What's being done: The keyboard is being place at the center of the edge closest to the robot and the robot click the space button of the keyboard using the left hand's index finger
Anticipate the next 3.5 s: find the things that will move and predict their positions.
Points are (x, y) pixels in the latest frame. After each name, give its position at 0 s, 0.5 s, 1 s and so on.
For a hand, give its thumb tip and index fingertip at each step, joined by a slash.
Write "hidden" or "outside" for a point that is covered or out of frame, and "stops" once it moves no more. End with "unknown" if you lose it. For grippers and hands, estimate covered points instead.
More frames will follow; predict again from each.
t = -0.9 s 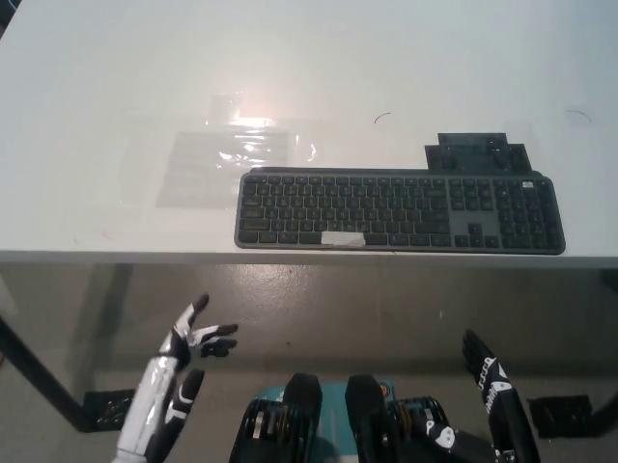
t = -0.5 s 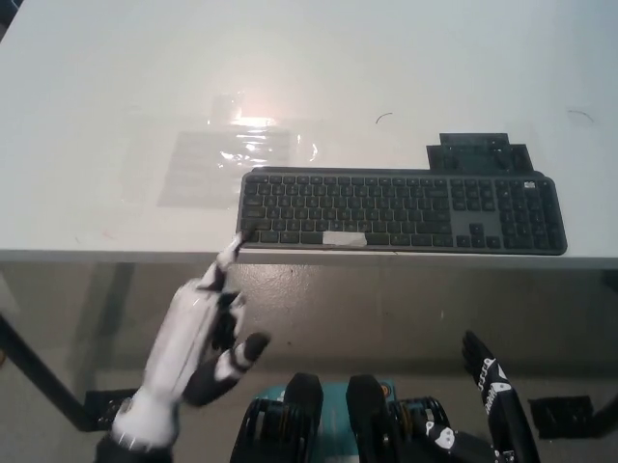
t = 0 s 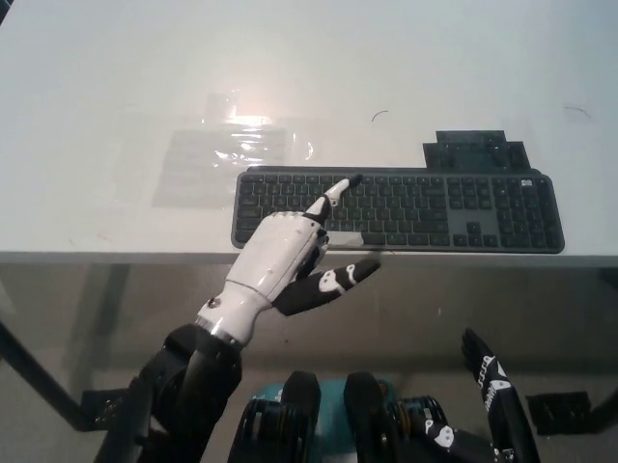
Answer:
left robot hand: (377, 263)/(359, 177) (373, 254)/(347, 195) (364, 283)/(336, 234) (371, 287)/(342, 234) (367, 323)/(346, 251) (299, 384)/(298, 259) (240, 405)/(248, 332) (210, 411)/(222, 366)
right robot hand: (407, 422)/(467, 331) (404, 415)/(465, 325) (406, 416)/(467, 323) (403, 415)/(462, 321) (403, 420)/(461, 327) (403, 425)/(461, 333) (393, 432)/(447, 336) (389, 435)/(441, 337)

